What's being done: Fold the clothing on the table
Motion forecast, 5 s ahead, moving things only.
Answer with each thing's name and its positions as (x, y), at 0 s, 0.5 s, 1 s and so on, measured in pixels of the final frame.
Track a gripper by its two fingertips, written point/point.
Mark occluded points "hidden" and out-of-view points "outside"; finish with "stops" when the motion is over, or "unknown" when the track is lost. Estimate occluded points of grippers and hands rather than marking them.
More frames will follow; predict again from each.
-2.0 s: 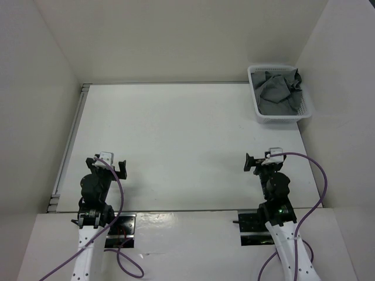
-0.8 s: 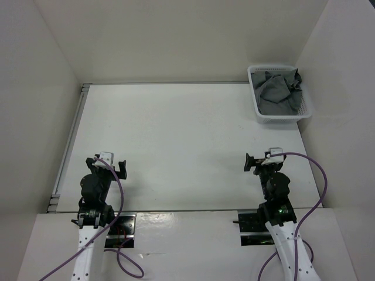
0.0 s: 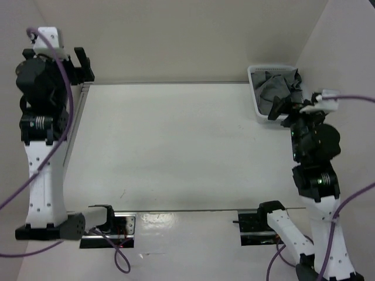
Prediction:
grey pleated skirt: (277, 93) (277, 93) (277, 93) (277, 93) (278, 92) (267, 97) (230, 113) (205, 148) (202, 153) stops
robot's left gripper: (59, 59)/(89, 58) (91, 108)/(113, 109) (89, 119)/(111, 120) (87, 125)/(109, 126) (77, 129)/(100, 127) (76, 128)/(99, 126) (71, 132)/(95, 131) (76, 138)/(100, 137) (119, 121)/(136, 131) (189, 121)/(195, 138) (209, 119)/(213, 134)
robot's right gripper: (276, 95)/(304, 99) (266, 106)/(289, 104) (266, 98)/(285, 100) (259, 89)/(270, 90) (259, 93)/(260, 93) (272, 61)/(272, 61) (223, 59)/(225, 57) (223, 113)/(240, 103) (250, 136)/(269, 129) (288, 138)/(312, 143) (300, 141)/(324, 149)

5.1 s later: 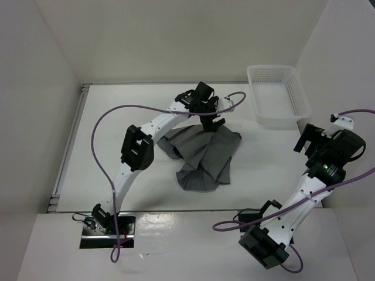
grey pleated skirt: (202, 153) (202, 153) (202, 153) (197, 147) (167, 123) (143, 110) (132, 147) (145, 168) (146, 170) stops
robot's left gripper: (213, 115)/(217, 130) (216, 117)/(219, 130) (216, 127)/(218, 138) (209, 128)/(209, 128) (156, 87)/(156, 87) (138, 94)/(138, 94) (138, 113)/(138, 113) (147, 113)/(149, 116) (99, 134)/(120, 142) (72, 143)/(96, 141) (66, 145)/(90, 142)
robot's right gripper: (301, 141)/(325, 149) (303, 141)/(326, 150) (302, 141)/(325, 150) (301, 141)/(324, 149) (292, 138)/(315, 144) (280, 133)/(302, 133) (268, 131)/(289, 127) (262, 136)/(282, 130) (221, 151)/(232, 138) (197, 188)/(200, 167) (189, 192)/(191, 172)

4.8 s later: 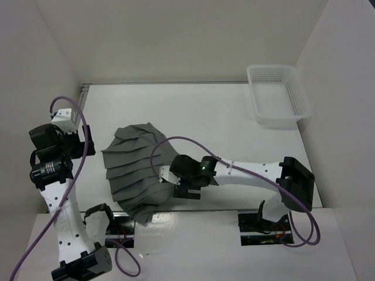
grey pleated skirt: (146, 170) (151, 164) (172, 141) (166, 158) (160, 176) (158, 176) (157, 148) (181, 170) (186, 166) (190, 164) (190, 164)
robot's left gripper: (68, 145)/(92, 142) (64, 145)/(89, 141) (64, 145)/(89, 142) (64, 145)/(89, 142) (63, 145)/(88, 142) (63, 145)/(88, 142) (63, 145)/(88, 142) (64, 145)/(89, 142) (84, 140)/(106, 142) (154, 115)/(166, 126) (181, 113)/(189, 121)
robot's right gripper: (192, 193)/(193, 172) (187, 182)/(187, 180) (207, 96)/(207, 96) (217, 85)/(217, 85) (161, 146)/(161, 146) (157, 146)/(157, 146) (164, 101)/(164, 101) (236, 157)/(237, 156) (242, 145)/(253, 128) (272, 144)/(295, 137) (294, 146)/(320, 147)

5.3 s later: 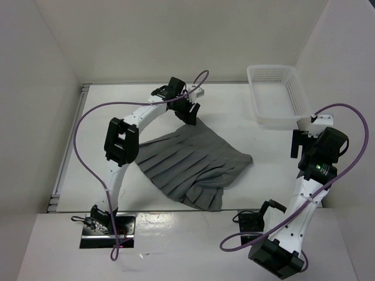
grey pleated skirt: (190, 164) (190, 164) (190, 164) (190, 166) (181, 165) (173, 163) (174, 164) (176, 166) (176, 166) (176, 165) (172, 150)
robot's left gripper: (189, 119)/(195, 124) (193, 114)/(197, 118) (192, 119)/(196, 122) (194, 124)/(196, 125) (174, 126)/(174, 126) (147, 125)/(147, 125) (151, 128)/(151, 128) (153, 129)/(153, 129) (152, 130)/(152, 130) (152, 130)/(152, 130) (152, 123)/(152, 123)
robot's right gripper: (300, 148)/(326, 150) (302, 149)/(329, 152) (305, 147)/(332, 151) (305, 145)/(332, 149) (300, 137)/(326, 139) (270, 121)/(289, 118) (222, 123)/(238, 119) (218, 129)/(227, 129) (217, 132)/(223, 132) (215, 130)/(219, 130) (217, 126)/(217, 126)

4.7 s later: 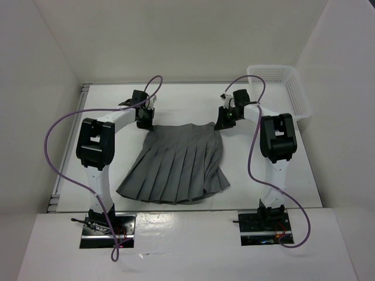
grey pleated skirt: (176, 164) (170, 141) (173, 122) (176, 115) (179, 117) (181, 113) (176, 151) (181, 158) (185, 157) stops
robot's left gripper: (153, 130)/(153, 130) (151, 97)/(151, 97) (138, 67)/(138, 67) (139, 79)/(139, 79) (141, 78)/(141, 78) (129, 91)/(129, 91) (128, 114)/(128, 114) (149, 126)/(149, 126) (147, 112)/(155, 116) (118, 99)/(135, 102) (118, 123)/(135, 127)
robot's right gripper: (215, 129)/(216, 129) (217, 113)/(217, 113) (227, 77)/(227, 77) (225, 90)/(225, 90) (224, 84)/(224, 84) (230, 95)/(230, 95) (230, 109)/(230, 109) (223, 123)/(223, 123) (216, 114)/(225, 109) (225, 101)/(242, 94) (214, 143)/(227, 131)

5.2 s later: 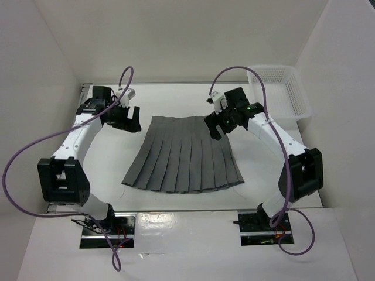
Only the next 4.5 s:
robot's left gripper: (125, 124)/(141, 129) (141, 115)/(152, 118) (149, 114)/(158, 116) (151, 118)/(159, 118) (153, 119)/(158, 119) (154, 120)/(154, 120) stops
robot's right gripper: (212, 137)/(225, 126) (212, 125)/(221, 119) (229, 117)/(238, 113) (228, 116)/(237, 112) (228, 116)/(237, 112) (226, 118)/(234, 115) (220, 111)/(226, 110) (219, 112)/(225, 111) (218, 117)/(223, 116) (216, 118)/(219, 117)

